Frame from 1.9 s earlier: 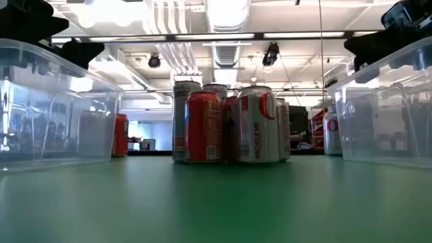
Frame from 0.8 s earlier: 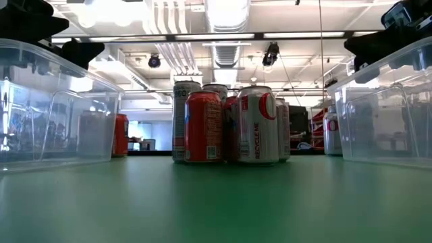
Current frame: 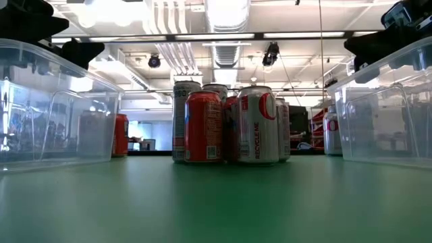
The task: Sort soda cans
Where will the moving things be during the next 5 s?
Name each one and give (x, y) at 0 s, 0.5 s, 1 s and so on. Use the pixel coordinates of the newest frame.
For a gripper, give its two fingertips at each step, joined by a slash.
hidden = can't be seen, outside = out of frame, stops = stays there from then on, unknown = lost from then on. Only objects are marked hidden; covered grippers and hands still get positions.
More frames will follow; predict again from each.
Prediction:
clear plastic bin: (49, 108) (49, 108) (49, 108) (49, 108) (49, 108) (49, 108) (49, 108) (58, 99) (82, 75) (105, 51) (126, 58)
left gripper: (105, 46)/(70, 23) (110, 50)/(85, 29) (111, 38)/(89, 11) (104, 21)/(79, 0) (108, 26)/(99, 7) (104, 52)/(128, 33) (77, 72)/(113, 68) (82, 79)/(115, 77) (108, 54)/(129, 52) (134, 28)/(143, 27) (155, 35)/(159, 35)
right gripper: (344, 44)/(381, 20) (344, 44)/(381, 20) (344, 44)/(381, 20) (342, 45)/(380, 21) (337, 56)/(368, 42) (333, 58)/(350, 59) (335, 24)/(352, 22) (337, 0)/(358, 0) outside outside outside

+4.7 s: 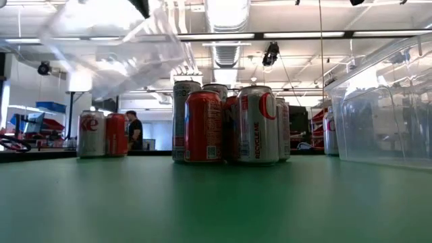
clear plastic bin: (115, 42) (133, 68) (152, 94) (164, 113) (165, 121) (168, 124) stops
left gripper: (144, 18)/(149, 18) (162, 47)/(167, 47) (180, 77)/(185, 77) (190, 98)/(196, 98) (190, 108)/(195, 108) (191, 109)/(200, 108) (193, 88)/(210, 84) (202, 41)/(213, 36) outside outside (153, 11)/(158, 7)
right gripper: outside outside outside (332, 6)/(340, 14) (312, 12)/(314, 3) (304, 22)/(303, 8) (307, 25)/(308, 10) (321, 30)/(326, 10) outside outside (398, 57)/(405, 54)

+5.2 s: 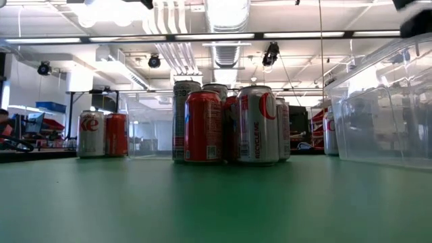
clear plastic bin: (169, 125) (169, 125) (169, 125) (169, 125) (169, 125) (169, 125) (167, 125) (164, 124) (160, 123) stops
clear plastic bin: (394, 106) (326, 66) (277, 59) (257, 98) (246, 120) (246, 123) (245, 124) (244, 124) (244, 124) stops
left gripper: (149, 9)/(153, 7) (135, 12)/(138, 10) (134, 30)/(137, 27) (147, 67)/(150, 64) (151, 87)/(156, 86) (152, 94)/(157, 92) (147, 98)/(152, 95) (141, 102)/(146, 99) (135, 105)/(139, 104) (132, 107)/(136, 106) (132, 107)/(136, 106)
right gripper: (398, 57)/(405, 54) outside outside (252, 76)/(255, 75) (243, 91)/(248, 90) (252, 80)/(261, 81) (265, 75)/(278, 79) (266, 92)/(276, 96) (266, 110)/(274, 112) (265, 121)/(271, 122) (260, 123)/(266, 124)

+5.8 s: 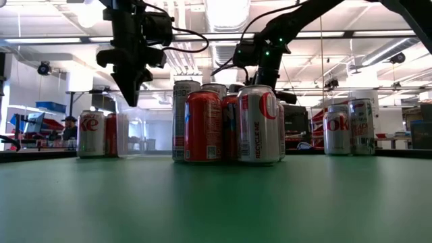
clear plastic bin: hidden hidden hidden hidden hidden hidden hidden hidden (37, 101) (83, 104) (159, 108)
left gripper: (132, 107)/(136, 107) (130, 107)/(134, 107) (127, 106)/(132, 107) (126, 102)/(132, 103) outside outside outside outside (71, 76)/(84, 68) (45, 71)/(55, 64) (1, 64)/(7, 57)
right gripper: (252, 126)/(259, 127) (251, 127)/(257, 128) (249, 127)/(256, 128) (247, 122)/(257, 123) (241, 95)/(255, 98) (235, 69)/(253, 74) (231, 53)/(252, 59) outside outside outside (211, 35)/(312, 28)

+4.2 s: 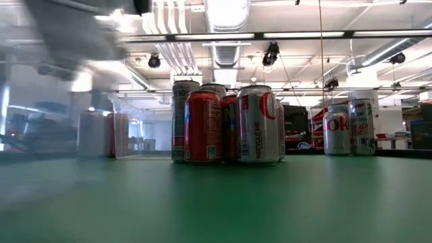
clear plastic bin: (37, 101) (113, 105) (160, 107) (180, 94) (204, 32) (238, 4) (263, 14) (284, 27) (305, 41) (366, 44) (366, 94)
left gripper: (71, 76)/(84, 68) (27, 68)/(36, 61) (1, 64)/(7, 57) outside outside outside outside outside outside outside outside
right gripper: outside outside (236, 40)/(312, 53) (259, 53)/(289, 72) outside outside outside outside (321, 32)/(326, 32) (331, 43)/(335, 42) (313, 79)/(318, 78)

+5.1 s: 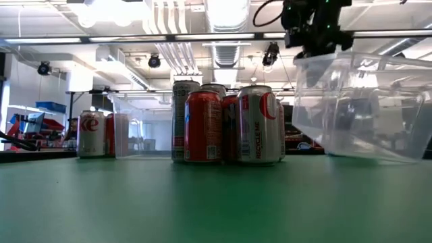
clear plastic bin: (363, 107) (354, 113) (354, 113) (354, 113) (354, 113) (354, 113) (343, 86) (319, 89) (303, 112) (299, 123) (300, 123)
right gripper: (308, 88)/(313, 86) (289, 101)/(296, 103) (315, 83)/(331, 80) (342, 65)/(367, 58) (369, 47)/(402, 36) (375, 85)/(393, 82) (363, 55)/(370, 54) (331, 65)/(335, 65) (311, 95)/(315, 94) (305, 105)/(310, 105) (305, 103)/(311, 103)

